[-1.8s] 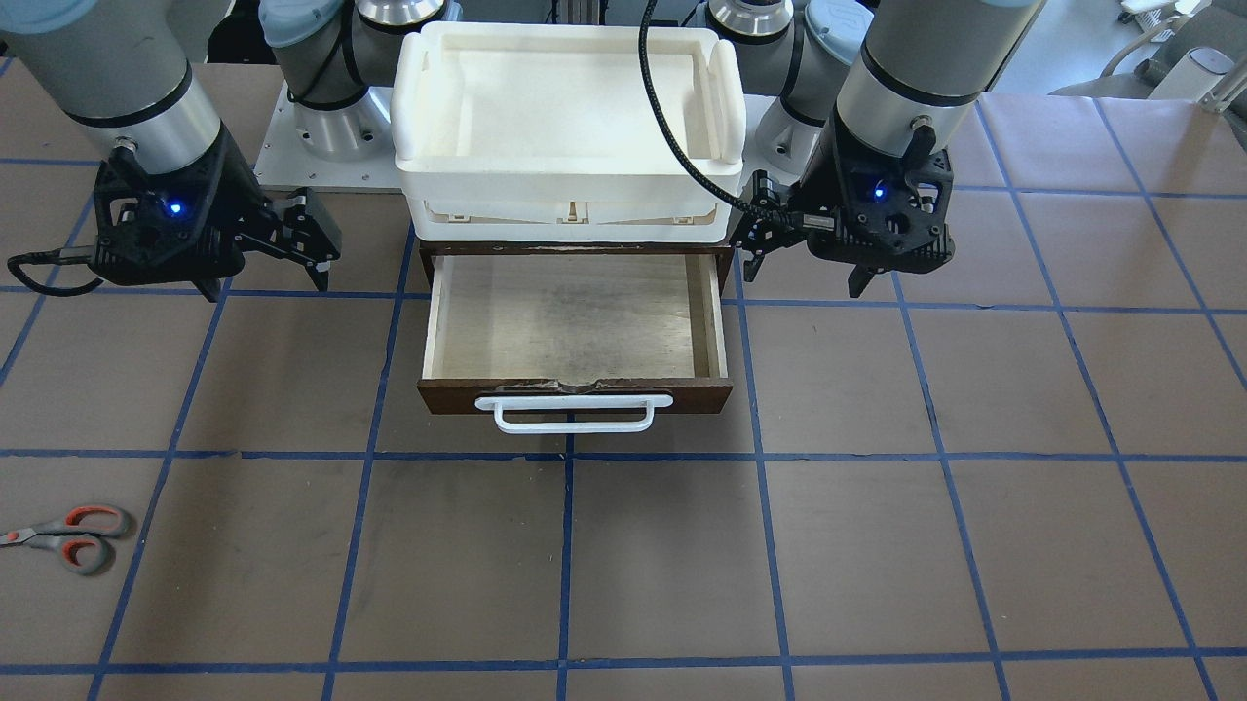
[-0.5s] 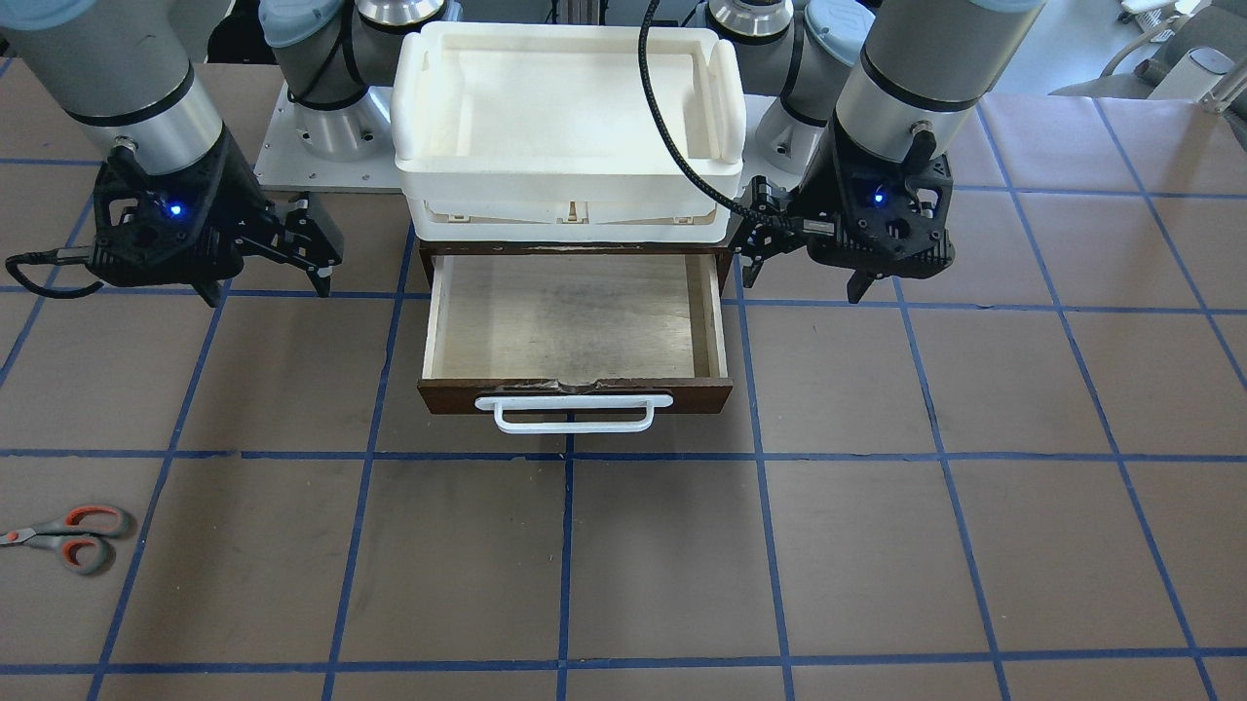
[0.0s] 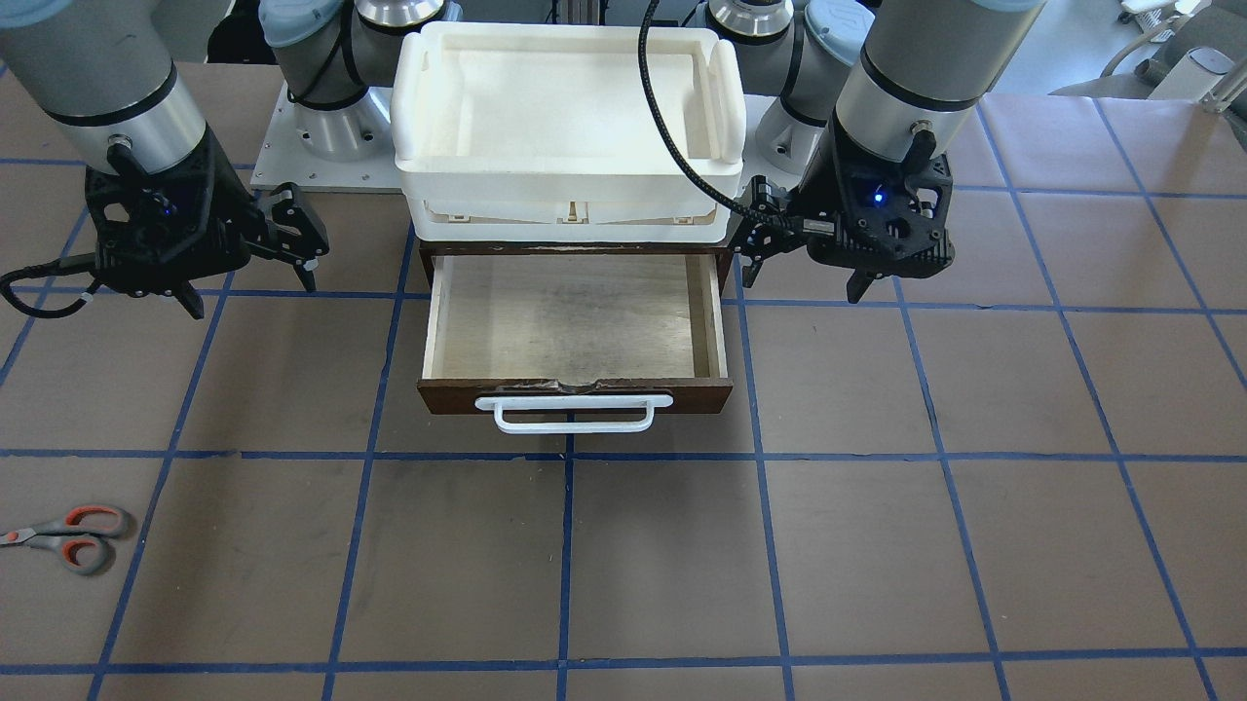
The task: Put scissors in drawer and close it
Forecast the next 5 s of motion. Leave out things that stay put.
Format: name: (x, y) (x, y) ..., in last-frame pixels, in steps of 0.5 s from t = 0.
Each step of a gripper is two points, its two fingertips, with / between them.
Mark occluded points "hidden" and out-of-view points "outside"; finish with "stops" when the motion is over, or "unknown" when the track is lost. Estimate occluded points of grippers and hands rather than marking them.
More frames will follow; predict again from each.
robot's right gripper: (306, 288)/(204, 312) (259, 289)/(156, 324) (163, 300)/(68, 357) (67, 358)/outside (38, 412)/outside (30, 454)/outside (33, 486)/outside (42, 494)/(3, 570) (47, 500)/(9, 574) (54, 503)/(20, 572) (41, 524)/(28, 551)

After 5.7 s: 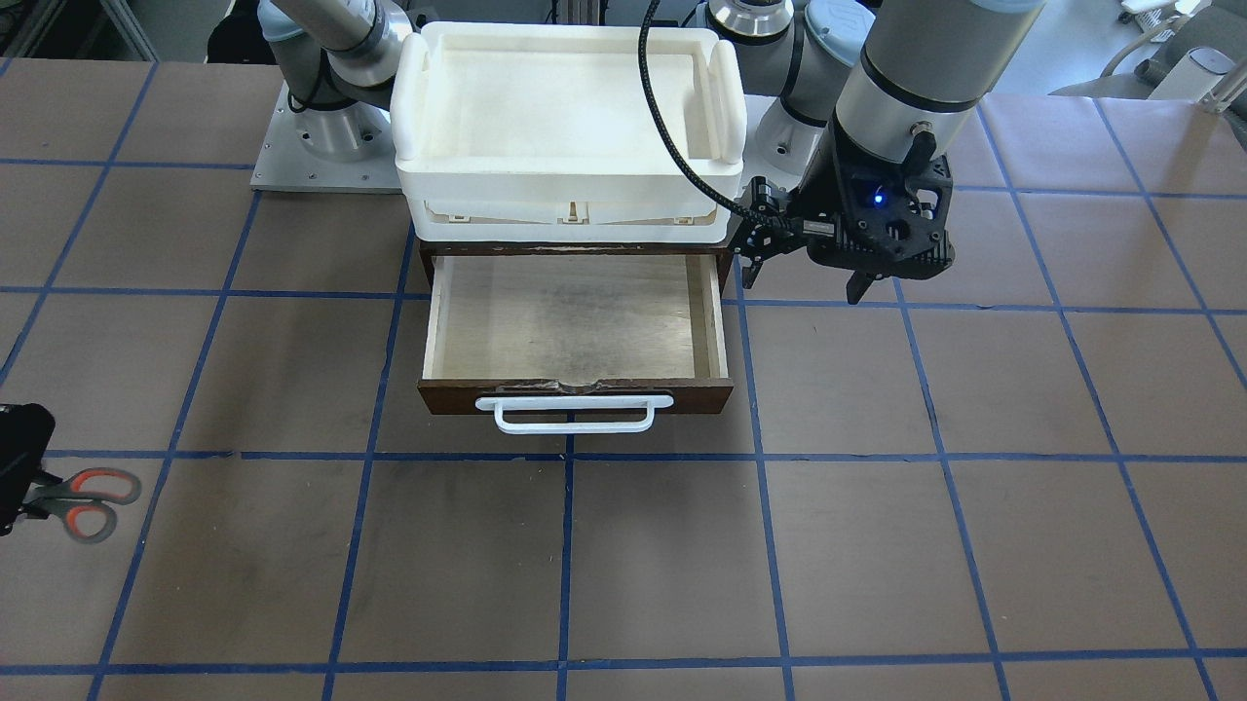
orange and grey scissors: (62, 502) (210, 426) (328, 369) (461, 333) (562, 318) (589, 328) (590, 336) (590, 350) stops
robot's left gripper: (844, 295)/(749, 282) (844, 295)/(749, 282) (844, 297)/(749, 284) (844, 298)/(749, 285) (844, 298)/(749, 285) (844, 298)/(749, 285) (844, 298)/(749, 285) (844, 298)/(749, 286) (845, 308)/(750, 295) (833, 381)/(738, 374) (762, 453)/(663, 452)
robot's right gripper: (45, 488)/(33, 516) (175, 401)/(166, 430) (348, 336)/(341, 364) (493, 293)/(487, 319) (559, 303)/(556, 327) (577, 311)/(575, 335) (578, 313)/(577, 338) (583, 292)/(576, 357) (546, 291)/(498, 357) (425, 296)/(332, 336) (309, 290)/(206, 308)

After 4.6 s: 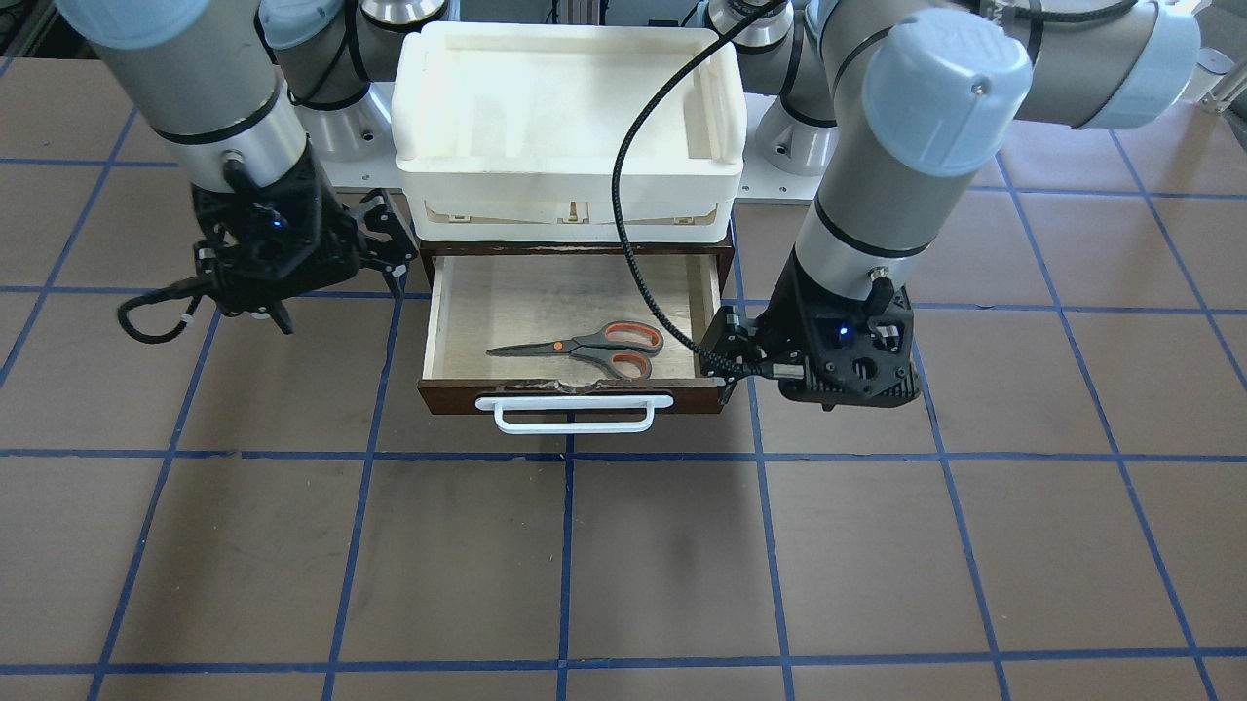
orange and grey scissors: (590, 350) (590, 350) (590, 350) (590, 350) (590, 350) (590, 350) (590, 341) (590, 322) (590, 304) hidden hidden
wooden drawer with white handle: (575, 343) (575, 343) (575, 343) (575, 343) (575, 343) (575, 343) (575, 335) (575, 321) (575, 307) (575, 293) (575, 280)
robot's left gripper: (818, 403)/(724, 398) (737, 472)/(638, 473) (682, 506)/(591, 520) (647, 515)/(564, 528) (621, 510)/(542, 514) (612, 483)/(536, 484) (607, 451)/(532, 451) (614, 416)/(540, 416) (619, 387)/(545, 386) (621, 355)/(549, 355) (623, 328)/(552, 328)
robot's right gripper: (388, 294)/(290, 326) (292, 284)/(189, 299) (301, 256)/(205, 260) (292, 235)/(196, 230) (306, 234)/(209, 228) (326, 233)/(230, 228) stops

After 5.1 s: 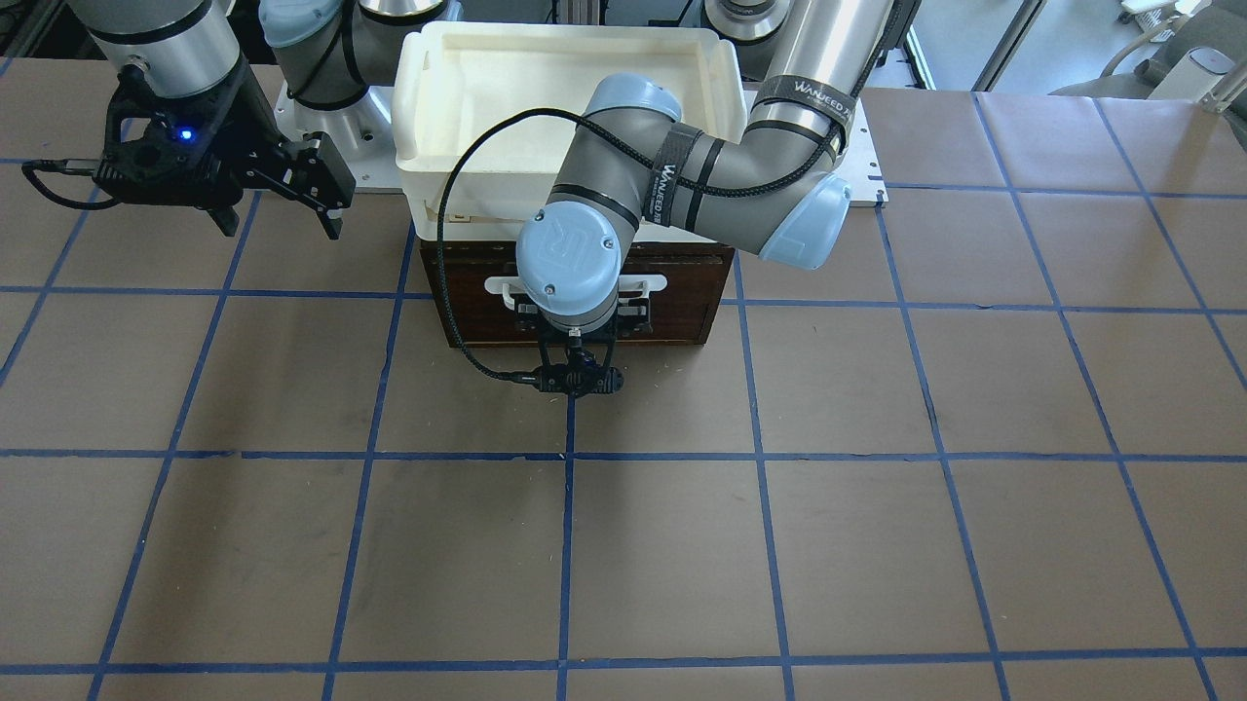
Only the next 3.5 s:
robot's left gripper: (623, 328)/(552, 327) (623, 340)/(549, 339) (660, 360)/(573, 350) (736, 324)/(640, 315) (808, 296)/(716, 293) (850, 299)/(755, 297) (840, 295)/(746, 293) (839, 295)/(745, 292)

